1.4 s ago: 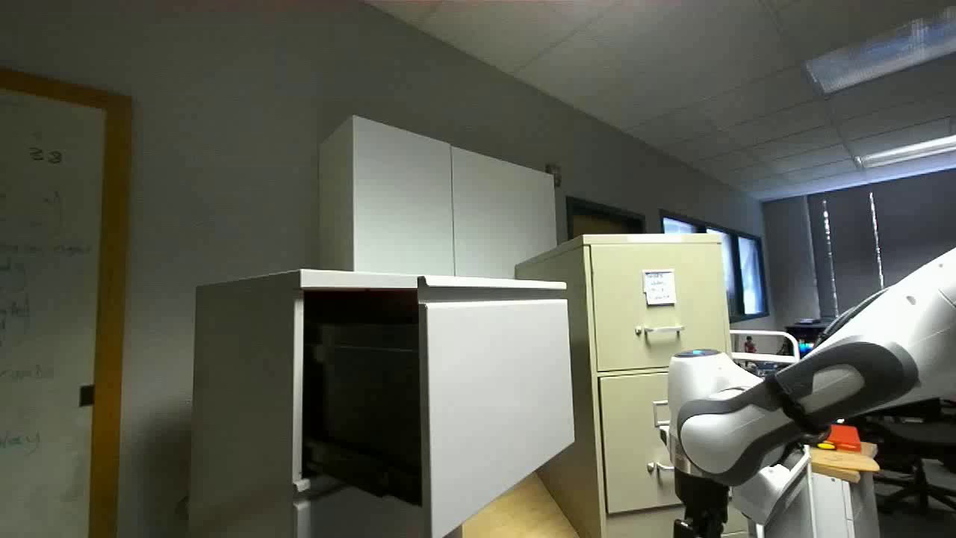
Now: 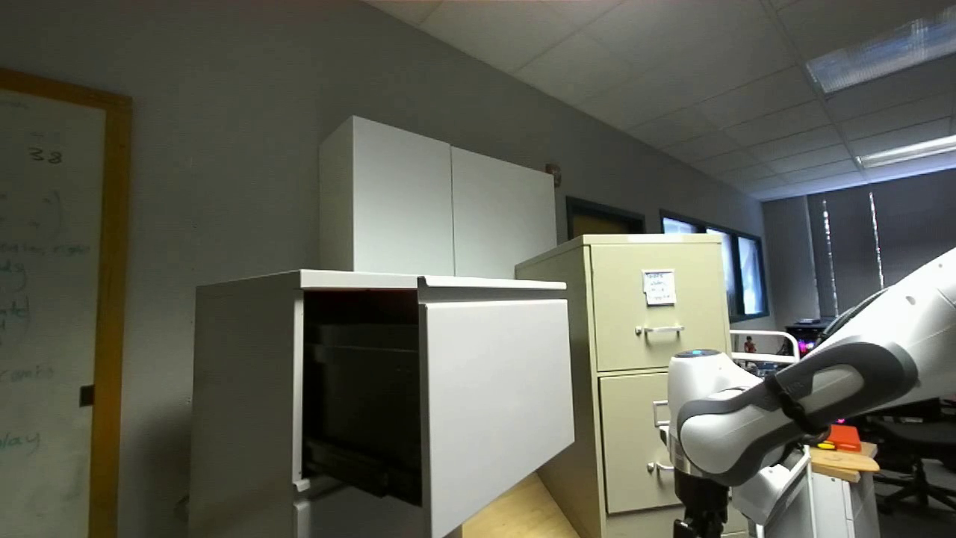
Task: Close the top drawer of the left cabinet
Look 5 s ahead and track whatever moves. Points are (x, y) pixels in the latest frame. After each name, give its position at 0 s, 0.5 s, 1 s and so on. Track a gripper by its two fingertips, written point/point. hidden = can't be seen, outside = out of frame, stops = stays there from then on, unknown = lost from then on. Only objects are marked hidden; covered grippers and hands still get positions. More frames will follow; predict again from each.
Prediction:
light gray cabinet drawer: (441, 392) (441, 392) (441, 392) (441, 392) (441, 392) (441, 392) (441, 392) (437, 392) (424, 391) (411, 389) (399, 387)
gripper: outside outside (686, 535)/outside (666, 491)/(647, 519) (636, 460)/(623, 478) (598, 440)/(596, 443) (554, 411)/(553, 412) (518, 413)/(516, 414) (494, 409)/(493, 410) (459, 404)/(458, 406) (420, 395)/(418, 396)

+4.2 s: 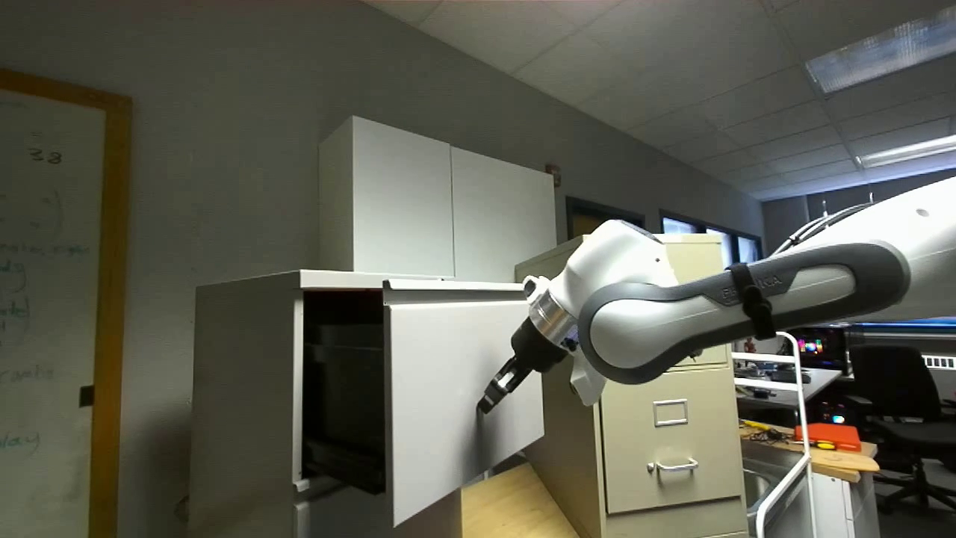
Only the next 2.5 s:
light gray cabinet drawer: (418, 390) (406, 388) (395, 386) (385, 384) (376, 382) (370, 381)
gripper: (482, 407)/(481, 409) (444, 401)/(443, 402) (406, 391)/(404, 392) (381, 387)/(379, 388) (362, 384)/(360, 385) unknown

